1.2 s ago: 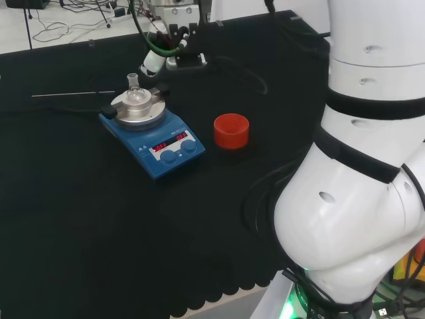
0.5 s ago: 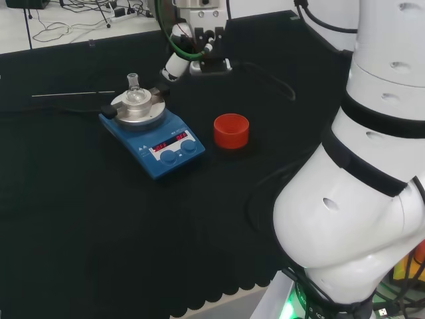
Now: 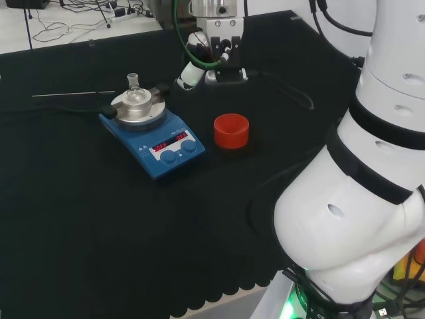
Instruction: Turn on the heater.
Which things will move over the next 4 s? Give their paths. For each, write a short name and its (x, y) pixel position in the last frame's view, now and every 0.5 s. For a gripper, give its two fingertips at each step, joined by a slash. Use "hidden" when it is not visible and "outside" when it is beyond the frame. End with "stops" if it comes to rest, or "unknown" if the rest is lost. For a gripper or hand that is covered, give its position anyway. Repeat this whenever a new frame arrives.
robot gripper with white fingers: (184, 87)/(205, 75) (198, 94)/(220, 82) (211, 108)/(232, 95) (219, 116)/(240, 102) (202, 137)/(224, 124) (179, 156)/(199, 140) (180, 158)/(199, 143) (182, 160)/(200, 145) (183, 160)/(201, 146)

